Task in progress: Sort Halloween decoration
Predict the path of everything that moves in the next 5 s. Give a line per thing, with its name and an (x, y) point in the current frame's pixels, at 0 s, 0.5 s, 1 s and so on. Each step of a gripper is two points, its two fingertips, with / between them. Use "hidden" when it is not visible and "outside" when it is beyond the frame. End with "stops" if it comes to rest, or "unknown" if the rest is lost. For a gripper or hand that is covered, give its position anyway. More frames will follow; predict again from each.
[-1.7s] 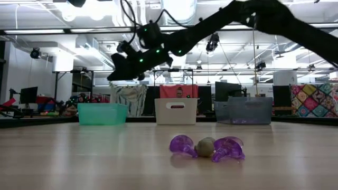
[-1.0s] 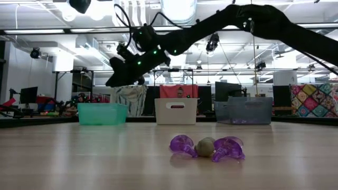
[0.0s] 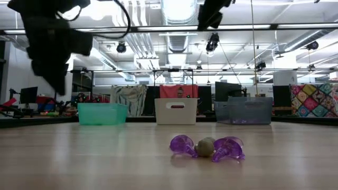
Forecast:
robot's left gripper: (64, 93)/(64, 92) (19, 112)/(18, 112) outside outside outside outside (66, 102)/(66, 102) (149, 72)/(149, 72) (171, 77)/(171, 77) (173, 91)/(173, 91) (171, 97)/(174, 97)
robot's right gripper: (201, 25)/(200, 30) (220, 29)/(218, 35) (224, 35)/(221, 40) (222, 34)/(220, 40) (220, 33)/(218, 39) (221, 34)/(219, 39) (255, 43)/(251, 48) (260, 48)/(255, 53) (237, 31)/(233, 36) (226, 42)/(225, 46) (224, 55)/(224, 58)

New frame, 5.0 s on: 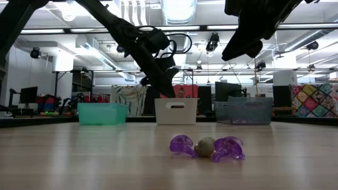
purple translucent ring toy: (233, 147) (233, 147) (233, 147) (233, 147) (233, 147) (233, 147) (233, 147) (232, 148) (225, 146) (221, 140) (202, 93)
purple translucent ring toy: (227, 149) (227, 149) (227, 149) (227, 149) (227, 149) (227, 149) (227, 149) (219, 149) stops
purple translucent ring toy: (183, 147) (183, 147) (183, 147) (183, 147) (183, 147) (183, 147) (183, 147) (177, 147) stops
small beige skull: (204, 148) (204, 148) (204, 148) (204, 148) (204, 148) (204, 148) (204, 148) (196, 148) (193, 147) stops
robot's left gripper: (171, 97)/(174, 96) (183, 72)/(184, 71) (182, 58)/(183, 56) (167, 56)/(166, 53) (150, 53)/(148, 49) (133, 16)/(127, 6) outside outside outside (122, 8)/outside (89, 53)/(80, 50)
robot's right gripper: (224, 55)/(224, 58) (221, 55)/(221, 57) (223, 58)/(224, 61) (259, 82)/(260, 87) (268, 76)/(263, 79) (247, 96)/(240, 98) (227, 114)/(219, 115) (241, 138)/(227, 135) (233, 140)/(230, 139) (232, 135)/(232, 135) (211, 87)/(211, 87)

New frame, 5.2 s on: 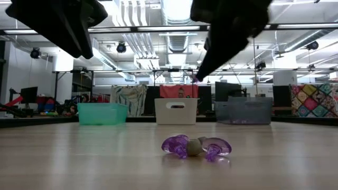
purple translucent ring toy: (196, 78) (218, 81) (231, 87) (236, 94) (241, 103) (240, 112) (239, 121) stops
purple translucent ring toy: hidden hidden hidden hidden hidden hidden hidden hidden hidden (47, 92) (127, 38)
robot's left gripper: (88, 57)/(80, 56) (76, 58)/(73, 58) (66, 61)/(65, 60) (49, 69)/(48, 68) outside outside outside outside outside (34, 98)/(34, 98) (134, 24)/(134, 24)
robot's right gripper: (200, 77)/(200, 77) (210, 78)/(210, 78) (238, 87)/(238, 87) (240, 96)/(241, 96) (237, 96)/(240, 96) (234, 95)/(237, 95) (235, 95)/(238, 95) (235, 95)/(238, 95) (234, 89)/(237, 89) (222, 67)/(225, 68) (204, 44)/(204, 47)

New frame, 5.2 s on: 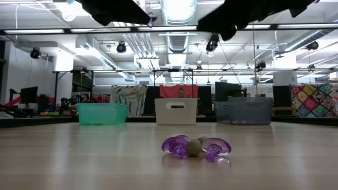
purple translucent ring toy: (150, 21) (152, 23) (154, 24) (157, 26) (159, 27) (159, 27) (166, 32) (204, 62) (241, 96) (242, 120) (242, 120)
robot's left gripper: (147, 20)/(147, 20) (149, 23)/(149, 23) (151, 25)/(151, 25) (154, 28)/(154, 28) (156, 27)/(156, 27) (157, 26)/(157, 26) (157, 26)/(158, 25) (153, 29)/(159, 27) stops
robot's right gripper: (199, 25)/(197, 29) (177, 26)/(178, 30) (162, 22)/(164, 25) (162, 21)/(164, 24) (163, 25)/(164, 28) (163, 27)/(164, 28) (164, 29)/(164, 29) (203, 61)/(203, 61) (240, 91)/(240, 91) (232, 101)/(233, 100) (228, 89)/(232, 89)

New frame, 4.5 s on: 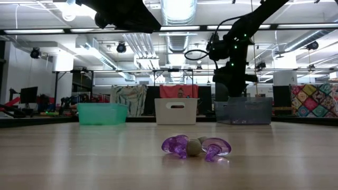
robot's left gripper: (152, 30)/(159, 28) (152, 30)/(159, 28) (157, 34)/(153, 27) (147, 44)/(136, 36) (154, 56)/(144, 50) (172, 95)/(160, 96) (188, 134)/(178, 141) (187, 134)/(180, 140) (175, 125)/(159, 128) (176, 140)/(162, 146) (192, 146)/(185, 150)
robot's right gripper: (232, 101)/(233, 100) (228, 89)/(232, 89) (218, 56)/(220, 57) (216, 32)/(216, 36) (216, 27)/(216, 32) (216, 27)/(215, 31) (214, 25)/(214, 30) (215, 26)/(214, 31) (215, 27)/(215, 32) (215, 28)/(215, 33) (216, 31)/(216, 35)

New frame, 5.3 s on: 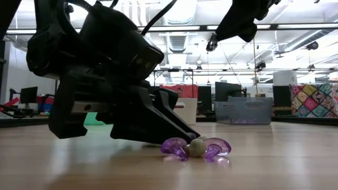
purple translucent ring toy: (189, 142) (187, 126) (184, 117) (164, 125) (121, 146) (115, 148) (113, 148) (115, 148) (115, 148) (118, 142) (147, 117)
robot's left gripper: (190, 148)/(187, 150) (189, 136)/(187, 137) (186, 88)/(184, 87) (183, 79)/(181, 78) (147, 63)/(144, 61) (91, 57)/(85, 53) (65, 53)/(56, 48) (44, 28)/(33, 20) (45, 29)/(35, 21) (46, 29)/(36, 21) outside
robot's right gripper: (218, 34)/(218, 38) (218, 35)/(218, 39) (219, 39)/(217, 42) (220, 82)/(217, 85) (189, 84)/(184, 90) (174, 60)/(169, 70) (137, 64)/(135, 75) (115, 134)/(117, 132) (122, 143)/(122, 142) (120, 140)/(120, 140) (148, 109)/(148, 109)

